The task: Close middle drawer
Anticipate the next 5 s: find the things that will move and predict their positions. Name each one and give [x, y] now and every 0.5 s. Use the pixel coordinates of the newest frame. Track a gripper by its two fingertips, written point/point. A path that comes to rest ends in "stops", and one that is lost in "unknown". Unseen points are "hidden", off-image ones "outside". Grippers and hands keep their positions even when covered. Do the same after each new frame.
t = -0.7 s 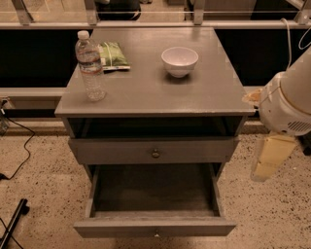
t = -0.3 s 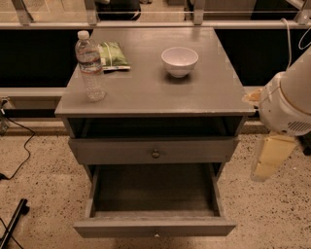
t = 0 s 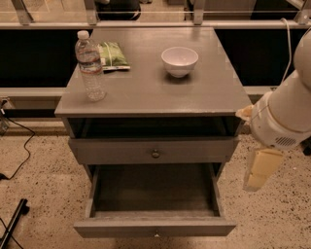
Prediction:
robot gripper: [236, 114]/[249, 189] [224, 150]/[238, 221] [214, 180]/[230, 247] [211, 187]/[228, 247] [202, 194]/[220, 247] [192, 204]/[210, 247] [188, 216]/[201, 247] [180, 234]/[184, 246] [171, 239]/[171, 244] [162, 238]/[163, 243] [159, 234]/[160, 239]

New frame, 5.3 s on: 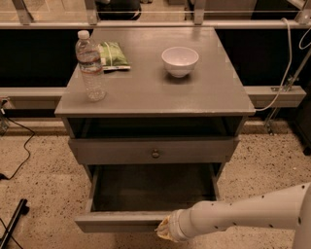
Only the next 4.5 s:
gray drawer with round knob: [155, 192] [154, 184] [154, 174] [154, 167] [155, 165] [155, 164] [155, 160] [155, 157] stops
robot gripper: [157, 231]/[158, 235] [155, 222]/[156, 226] [154, 213]/[154, 217] [158, 205]/[159, 209] [164, 200]/[164, 203] [166, 194]/[167, 197] [167, 188]/[168, 191] [166, 185]/[167, 188] [167, 185]/[167, 188] [171, 188]/[172, 191]

